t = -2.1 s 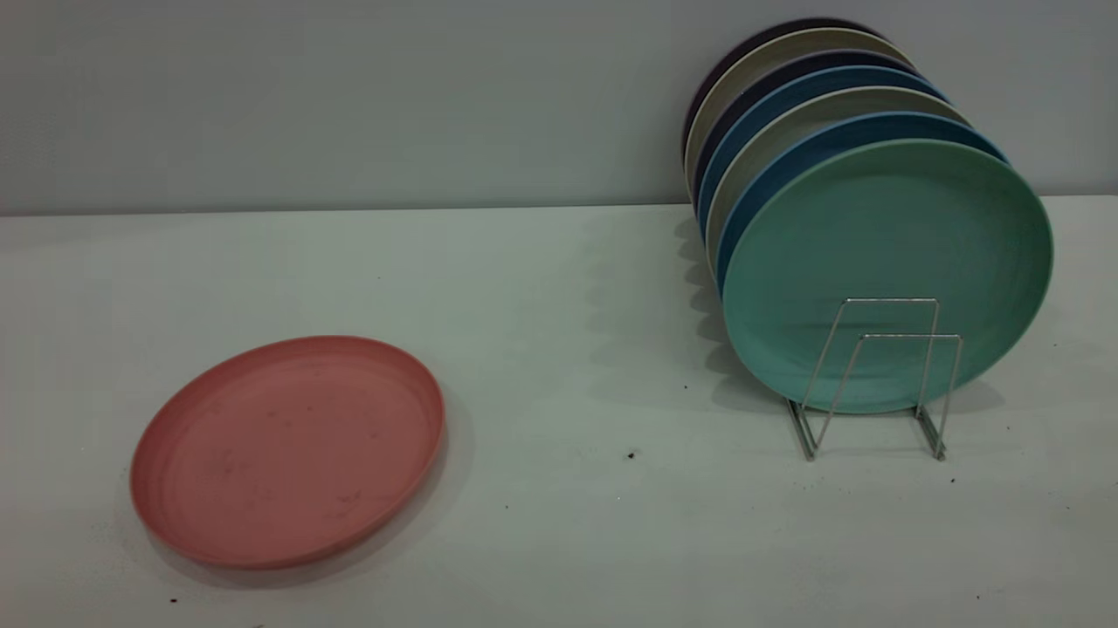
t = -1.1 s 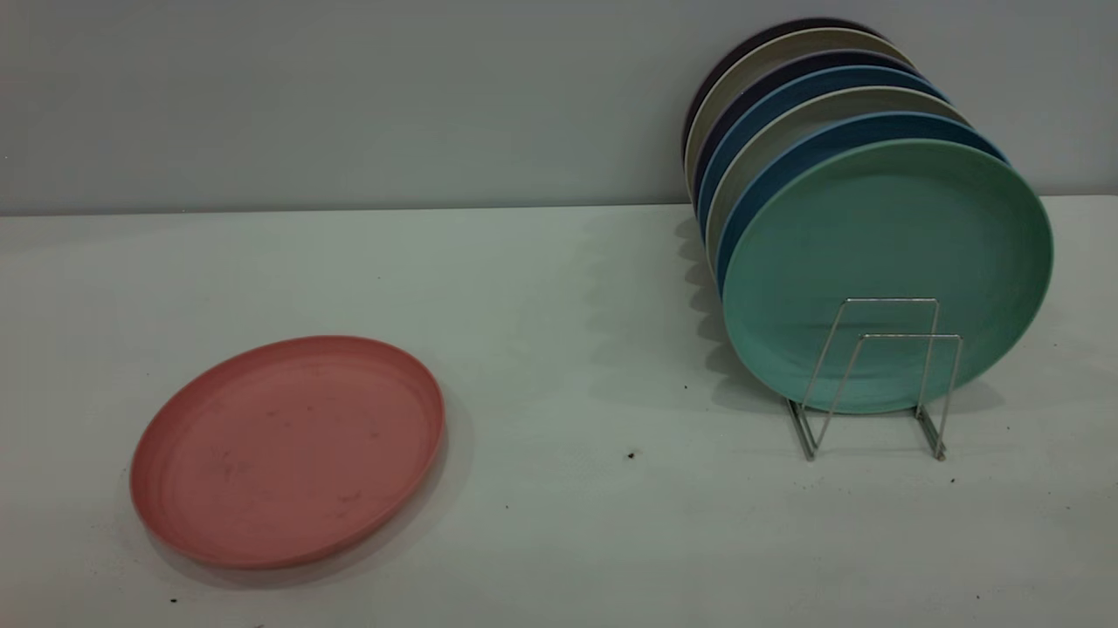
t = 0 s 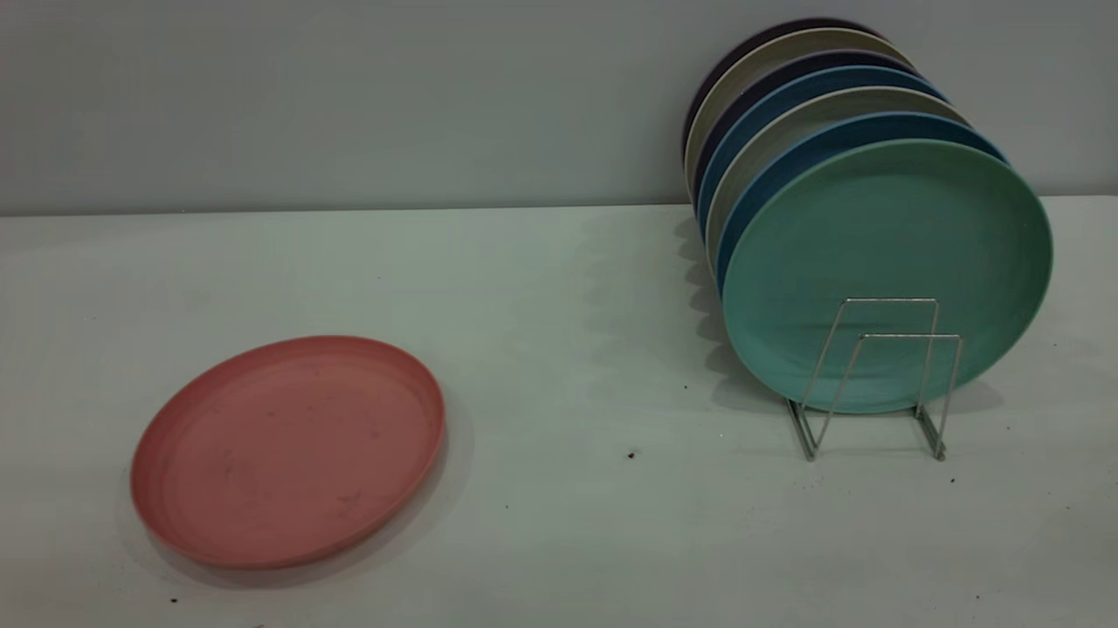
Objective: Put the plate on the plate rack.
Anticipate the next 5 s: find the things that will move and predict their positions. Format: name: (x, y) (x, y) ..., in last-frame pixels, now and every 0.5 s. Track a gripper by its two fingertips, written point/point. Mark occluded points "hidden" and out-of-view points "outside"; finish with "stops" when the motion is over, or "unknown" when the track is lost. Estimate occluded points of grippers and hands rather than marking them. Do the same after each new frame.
pink plate: (288, 452) (288, 452) (288, 452) (293, 450) (301, 447) (316, 414) (356, 340) (449, 316) (543, 292) (677, 276) (778, 266)
robot's left gripper: outside outside outside/(14, 404) (112, 477)/(166, 457) (134, 502)/(186, 479) (167, 464)/(168, 463) (217, 321)/(219, 321) (269, 248)/(270, 247) (400, 254)/(401, 253) (513, 261)/(515, 261) (601, 221)/(604, 220)
robot's right gripper: outside outside outside outside outside outside outside (912, 188)/(955, 219) (847, 215)/(881, 249) (845, 219)/(879, 253) (841, 282)/(868, 306)

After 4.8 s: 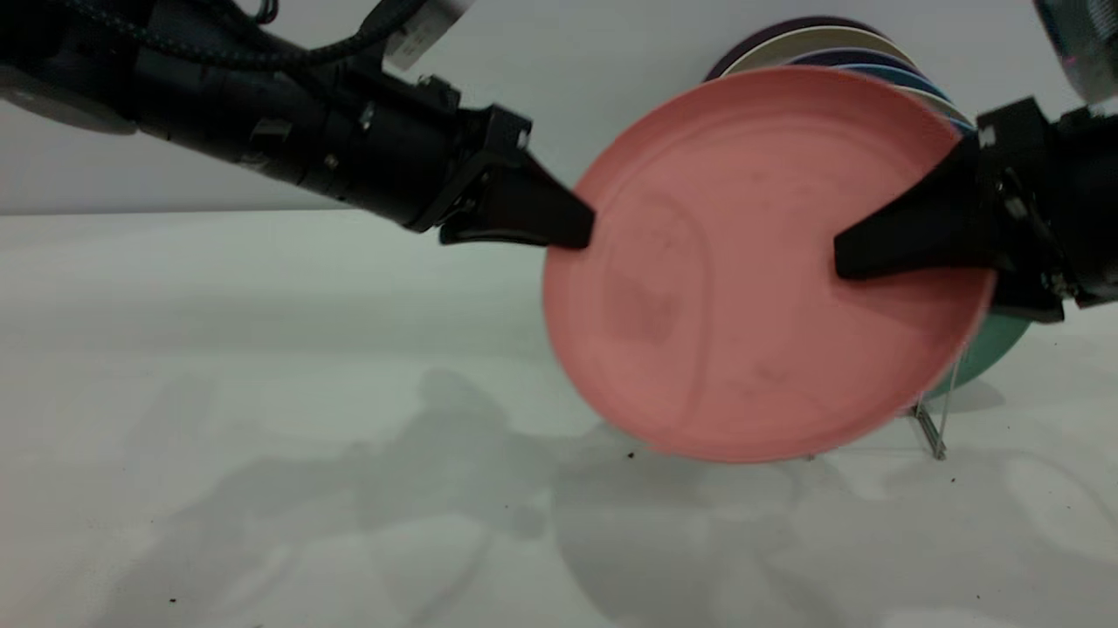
pink plate: (770, 265) (830, 298) (911, 298) (952, 185) (954, 142) (936, 222) (919, 302) (914, 309) stops
robot's left gripper: (588, 229)/(590, 228) (588, 212)/(595, 209) (387, 177)/(413, 162) (326, 179)/(352, 164) (323, 185)/(350, 171) (318, 187)/(345, 174) (316, 188)/(343, 175) (288, 218)/(320, 204) (75, 320)/(125, 318) outside outside
robot's right gripper: (840, 261)/(875, 294) (854, 292)/(863, 298) (975, 287)/(978, 275) (1019, 131)/(1018, 115) (1019, 92)/(1020, 76) (996, 171)/(996, 157) (970, 217)/(966, 183) (958, 170)/(985, 159) (1036, 177)/(1089, 200) outside outside

